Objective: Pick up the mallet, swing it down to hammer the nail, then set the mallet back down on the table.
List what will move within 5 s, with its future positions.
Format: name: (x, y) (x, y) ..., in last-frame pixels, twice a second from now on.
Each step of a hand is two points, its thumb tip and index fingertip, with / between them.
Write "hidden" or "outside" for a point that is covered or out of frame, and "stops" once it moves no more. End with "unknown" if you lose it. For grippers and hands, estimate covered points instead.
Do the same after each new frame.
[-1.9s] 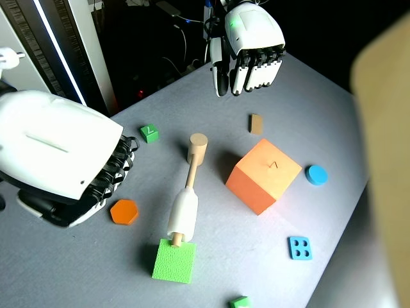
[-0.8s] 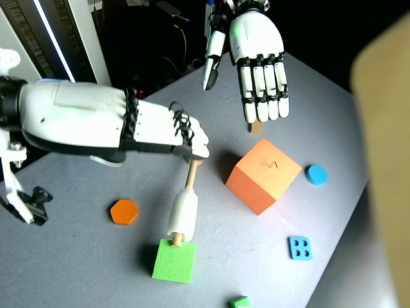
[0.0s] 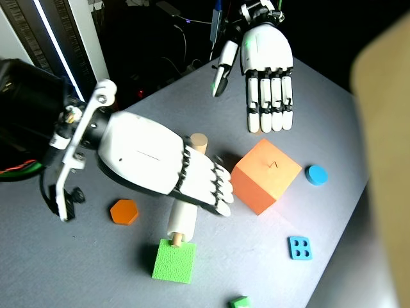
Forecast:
wooden mallet with white grip: (187, 196) (187, 196) (187, 196) (187, 196) (187, 196) (187, 196) (186, 196) (183, 194) (174, 188) (156, 188) (184, 180)
left robot hand: (176, 175)/(226, 175) (189, 183)/(237, 186) (192, 189)/(233, 196) (194, 193)/(233, 209) (192, 194)/(228, 212) (189, 195)/(218, 208) (185, 195)/(209, 204) (181, 193)/(193, 195) (172, 185)/(181, 186) (156, 184)/(164, 184) (182, 176)/(192, 175)
right robot hand: (216, 95)/(254, 131) (214, 101)/(249, 137) (215, 107)/(249, 144) (217, 111)/(252, 147) (221, 114)/(258, 149) (220, 115)/(256, 149) (220, 116)/(255, 150) stops

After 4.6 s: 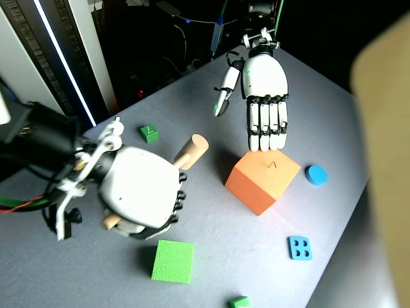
wooden mallet with white grip: (152, 189) (192, 178) (231, 167) (251, 169) (258, 168) (219, 192) (197, 203) (168, 184) (182, 174) (195, 164) (193, 167)
left robot hand: (152, 184)/(160, 184) (190, 175)/(200, 173) (227, 166)/(240, 162) (249, 167)/(261, 165) (256, 166)/(268, 164) (211, 192)/(219, 196) (186, 201)/(197, 206) (165, 180)/(176, 180) (181, 172)/(190, 173) (197, 164)/(205, 167) (194, 164)/(209, 168)
right robot hand: (217, 115)/(254, 150) (217, 115)/(254, 150) (218, 116)/(254, 150) (217, 116)/(254, 150) (217, 116)/(254, 150) (217, 116)/(253, 150) (218, 116)/(254, 150) (217, 116)/(254, 150) (221, 112)/(259, 148) (224, 108)/(264, 145) (225, 102)/(266, 140)

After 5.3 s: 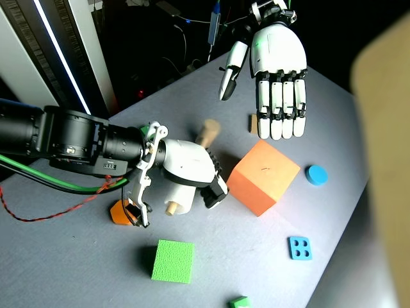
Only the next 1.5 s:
wooden mallet with white grip: (190, 172) (190, 182) stops
left robot hand: (191, 163)/(216, 169) (187, 160)/(222, 167) (164, 159)/(196, 161) (141, 158)/(171, 156)
right robot hand: (222, 99)/(264, 137) (220, 98)/(261, 136) (212, 96)/(249, 125) (203, 94)/(236, 114)

